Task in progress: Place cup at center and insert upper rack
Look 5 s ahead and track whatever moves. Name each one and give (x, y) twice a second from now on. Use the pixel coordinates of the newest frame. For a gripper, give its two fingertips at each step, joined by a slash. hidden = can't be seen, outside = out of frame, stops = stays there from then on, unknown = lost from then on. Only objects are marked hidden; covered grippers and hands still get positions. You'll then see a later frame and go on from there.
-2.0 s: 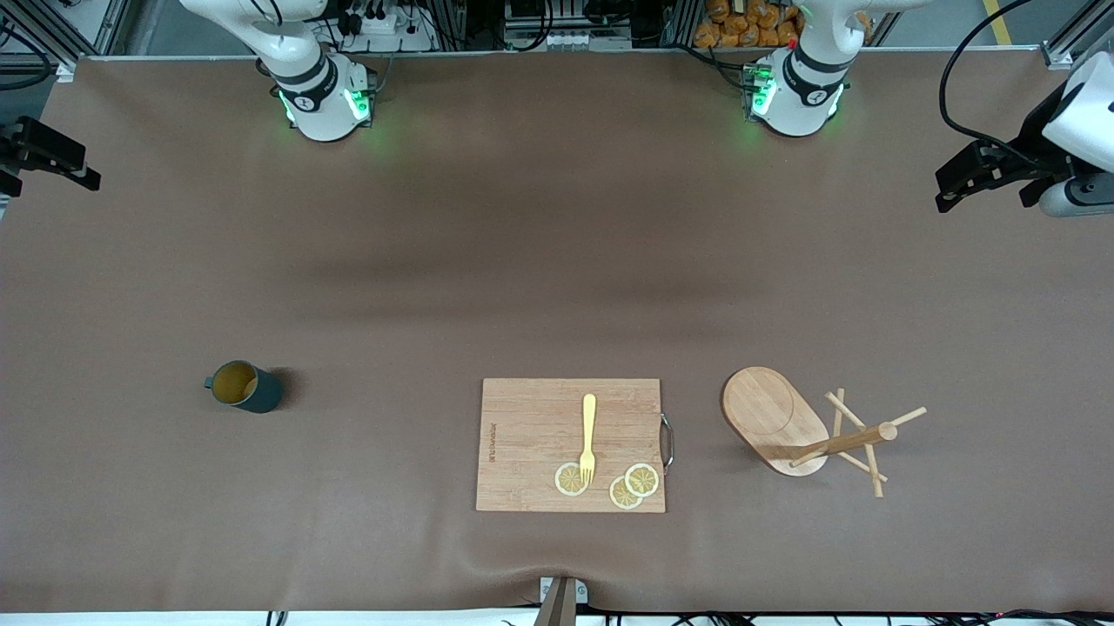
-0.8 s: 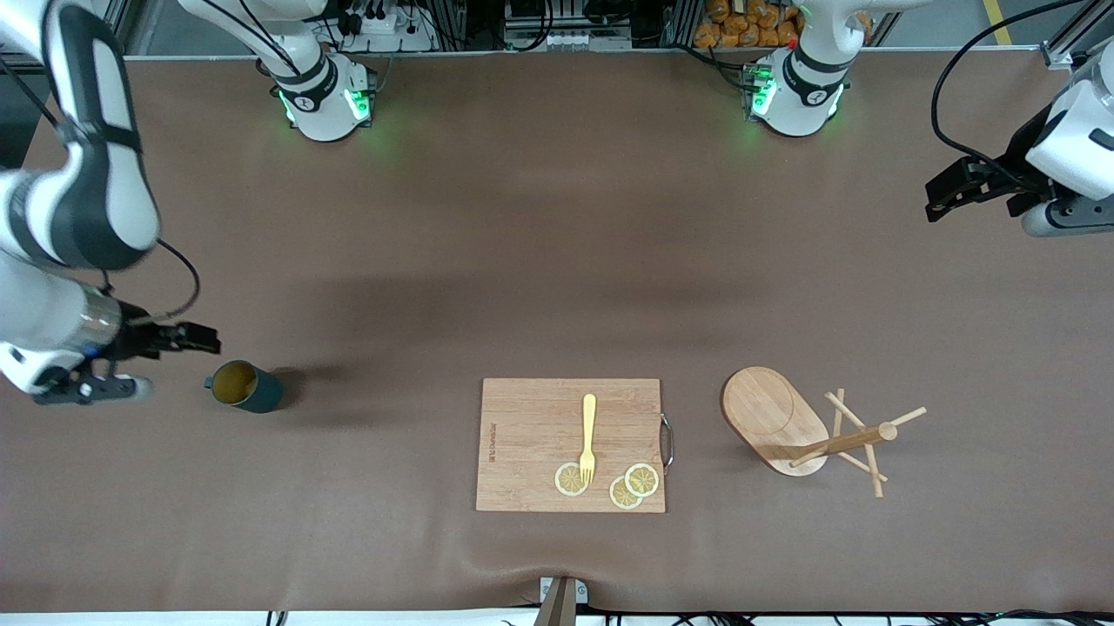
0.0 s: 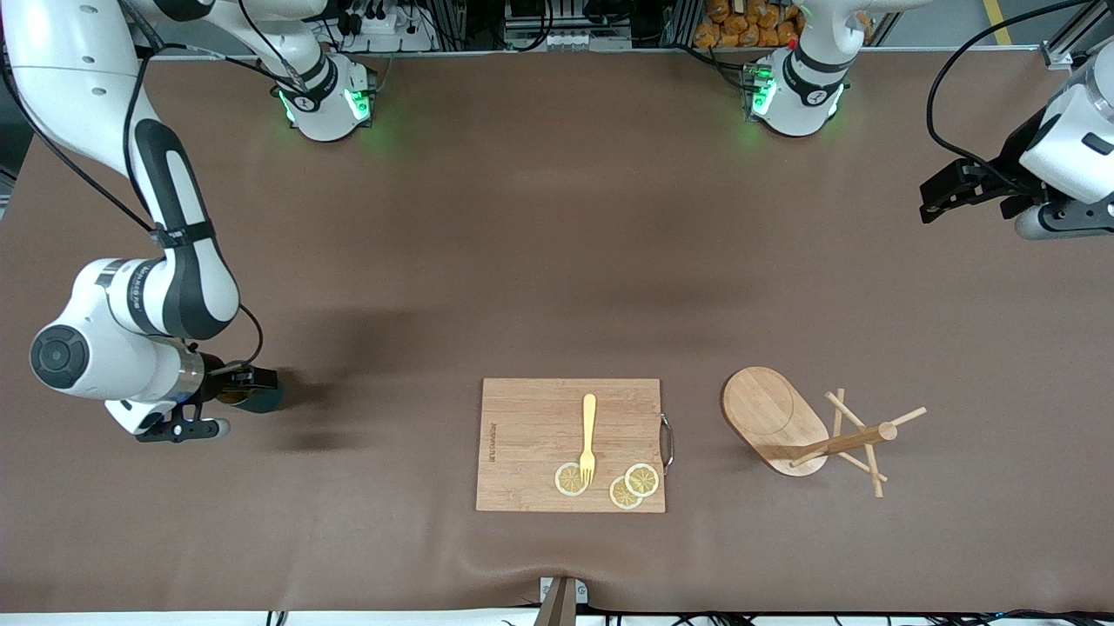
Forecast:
dark teal cup: (245, 386) (246, 386) (255, 389) (320, 386) (393, 371) (492, 313) (543, 277) (552, 270) stops
robot's right gripper: (222, 387)/(270, 384) (241, 388)/(278, 386) (261, 389)/(264, 389) (290, 394)/(292, 393) (413, 359)/(416, 359) (506, 304)/(509, 304) (556, 267)/(559, 267) (568, 266)/(571, 266) (569, 265)/(571, 265) (565, 263)/(578, 267) (567, 262)/(592, 272)

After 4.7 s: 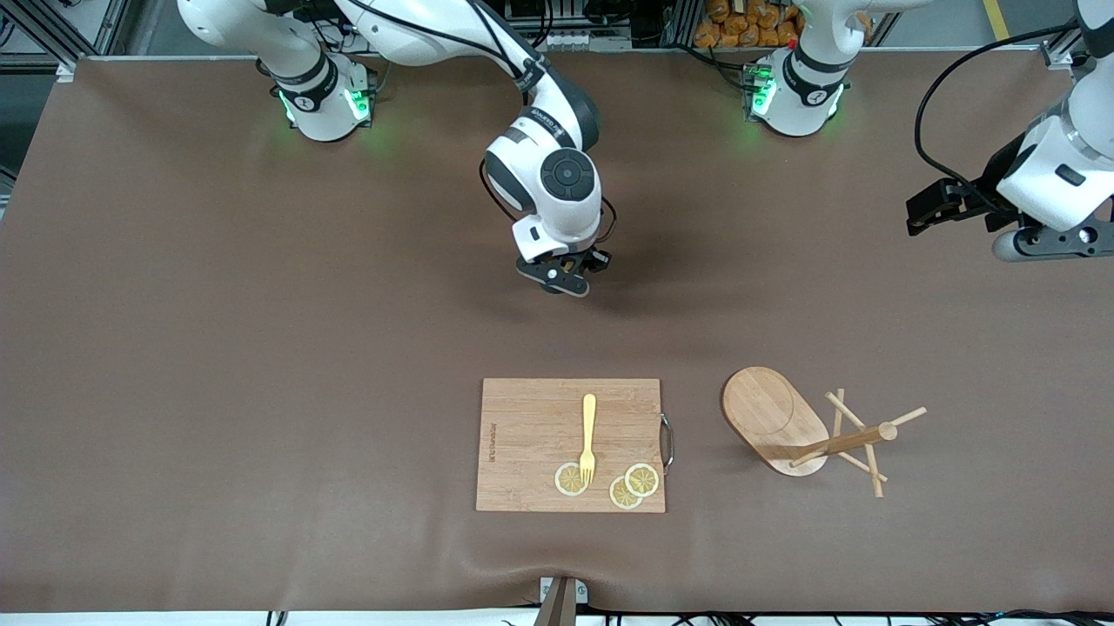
robot's left gripper: (912, 230)/(984, 225) (911, 232)/(982, 228) (910, 233)/(983, 229) (875, 241)/(946, 239) (827, 254)/(899, 259) (698, 279)/(765, 282) (603, 268)/(668, 265) (528, 256)/(587, 250) (487, 270)/(539, 262) (469, 251)/(512, 244) (472, 240)/(504, 232)
robot's right gripper: (565, 263)/(581, 269) (559, 257)/(599, 273) (445, 247)/(504, 255) (242, 224)/(309, 220) (73, 241)/(147, 233) (11, 265)/(90, 250) (2, 238)/(83, 230) (1, 226)/(82, 218) (8, 225)/(87, 217) (16, 220)/(93, 212) (26, 219)/(102, 210)

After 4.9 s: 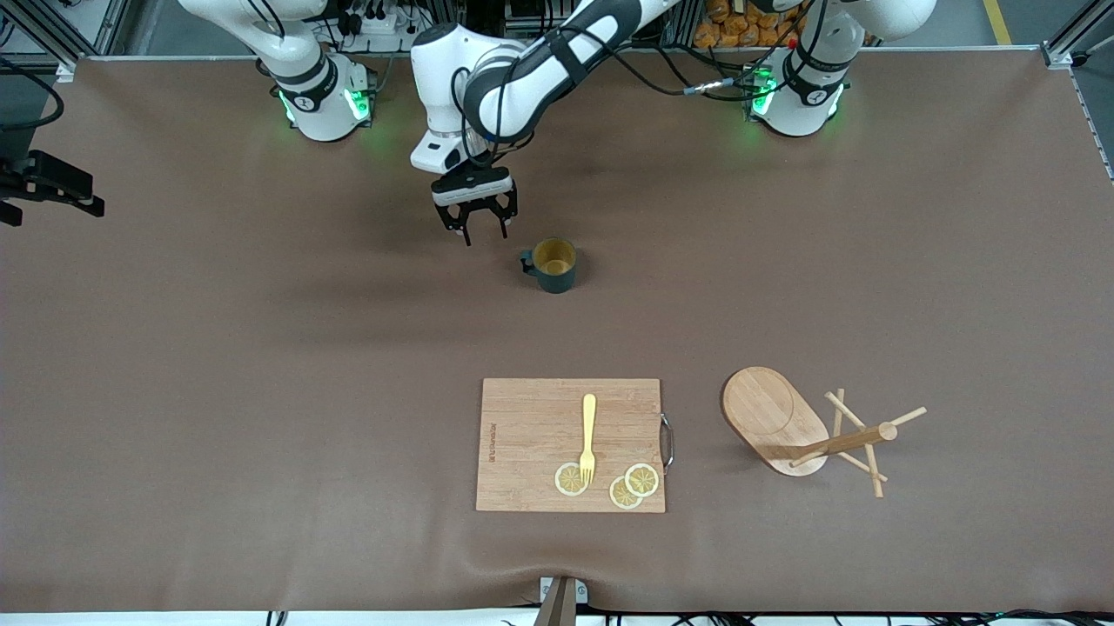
robot's left gripper: (469, 242)/(503, 234) (484, 242)/(513, 232) (494, 252)/(520, 245) (499, 256)/(525, 250) (501, 256)/(525, 250) (501, 258)/(524, 253) (506, 258)/(528, 253) (503, 267)/(525, 263) (505, 273)/(527, 269) (506, 277)/(528, 273) (515, 279)/(523, 277)
robot's right gripper: (23, 218)/(99, 209) (39, 222)/(114, 212) (41, 223)/(116, 213) (42, 223)/(117, 213) (45, 225)/(120, 215) (55, 229)/(129, 218) (58, 231)/(131, 220) (57, 231)/(130, 220) (60, 234)/(133, 223) stops

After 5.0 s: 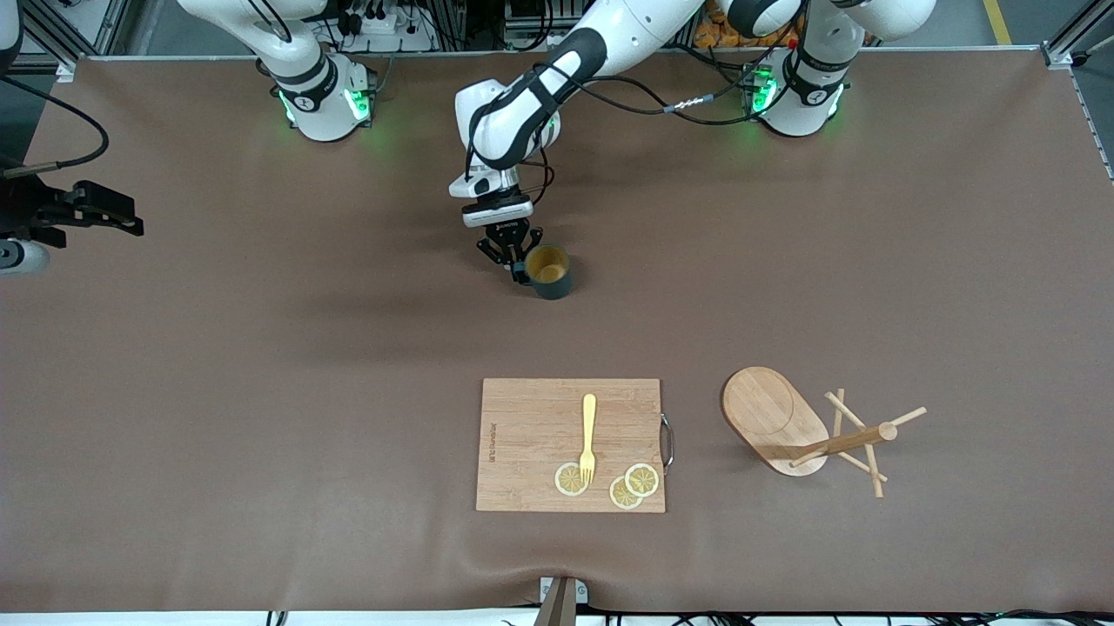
dark teal cup: (548, 273) (544, 267) (538, 266) (537, 276) (549, 299) (574, 333) (605, 354) (647, 369) (683, 378) (720, 383) (756, 384)
robot's left gripper: (516, 278)/(522, 277) (516, 278)/(519, 277) (507, 274)/(509, 273) (496, 282)/(498, 281) (493, 309)/(496, 308) (529, 350)/(531, 349) (571, 377)/(571, 375) (627, 400)/(627, 397) (667, 413)/(667, 410) (709, 421)/(709, 418) (748, 420)/(748, 417)

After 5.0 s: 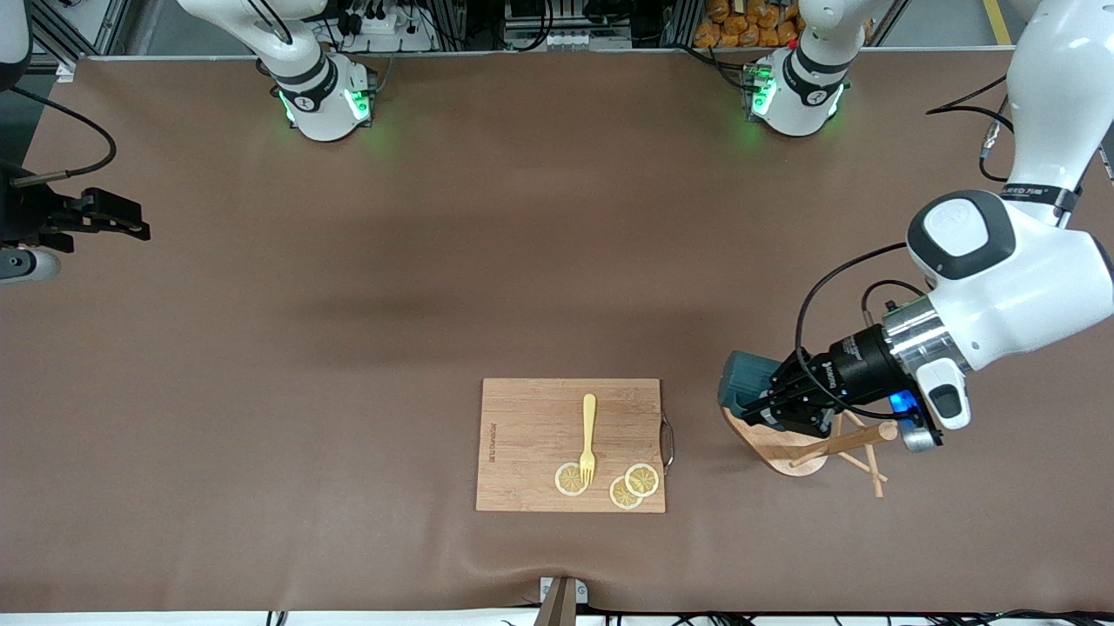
dark teal cup: (755, 384) (760, 381) (776, 375) (790, 371) (800, 373) (810, 376) (818, 380) (822, 381) (826, 383) stops
robot's left gripper: (745, 420)/(745, 417) (750, 415)/(750, 412) (782, 402)/(782, 400) (788, 399)/(788, 396) (799, 401)/(799, 398) (813, 400)/(812, 397) (823, 401)/(822, 399) (827, 402)/(826, 400) (837, 403)/(835, 401) stops

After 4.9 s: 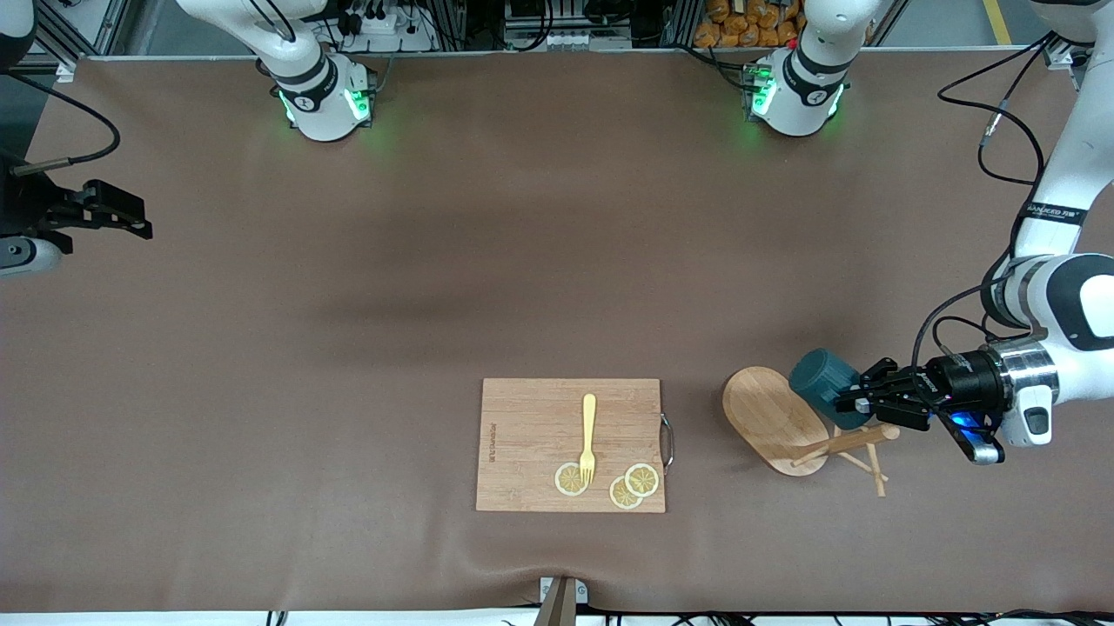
robot's left gripper: (836, 406)/(835, 404) (833, 410)/(832, 407) (833, 416)/(832, 413) (831, 419)/(830, 417) (838, 431)/(826, 410) (861, 446)/(833, 403) (868, 449)/(839, 406) (878, 450)/(847, 407) (915, 429)/(876, 385) (929, 406)/(887, 360) (927, 350)/(896, 311)
robot's right gripper: (73, 245)/(146, 231) (73, 245)/(146, 231) (73, 245)/(146, 231) (72, 246)/(146, 232) (72, 246)/(146, 232) (72, 246)/(146, 232) (71, 247)/(145, 233) (54, 248)/(131, 235) (58, 248)/(136, 235) (56, 241)/(134, 238) (39, 235)/(119, 233)

